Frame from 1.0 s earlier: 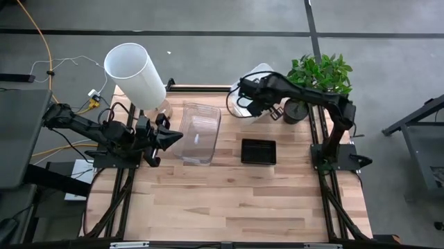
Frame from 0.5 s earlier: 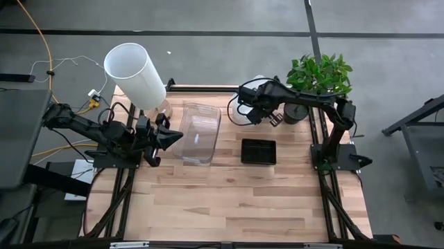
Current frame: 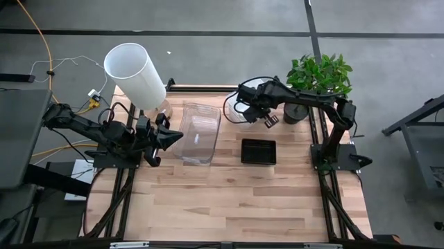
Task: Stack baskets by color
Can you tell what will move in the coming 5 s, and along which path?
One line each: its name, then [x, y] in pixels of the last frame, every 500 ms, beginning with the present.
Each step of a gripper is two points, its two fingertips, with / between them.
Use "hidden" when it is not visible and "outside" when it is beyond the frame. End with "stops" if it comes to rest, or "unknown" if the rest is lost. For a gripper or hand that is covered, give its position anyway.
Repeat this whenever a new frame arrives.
robot's left gripper: [183, 135]/[183, 135] [183, 135]/[183, 135] [183, 135]/[183, 135] [183, 135]/[183, 135] [180, 132]/[180, 132] [184, 126]/[184, 126] [180, 127]/[180, 127] [172, 133]/[172, 133] [175, 140]/[175, 140] stops
robot's right gripper: [258, 112]/[258, 111] [259, 112]/[255, 103] [253, 134]/[253, 133] [244, 124]/[244, 124] [235, 126]/[235, 126] [231, 143]/[231, 143] [230, 145]/[230, 145] [228, 143]/[228, 143] [231, 142]/[231, 142] [250, 140]/[250, 140] [270, 137]/[270, 137]

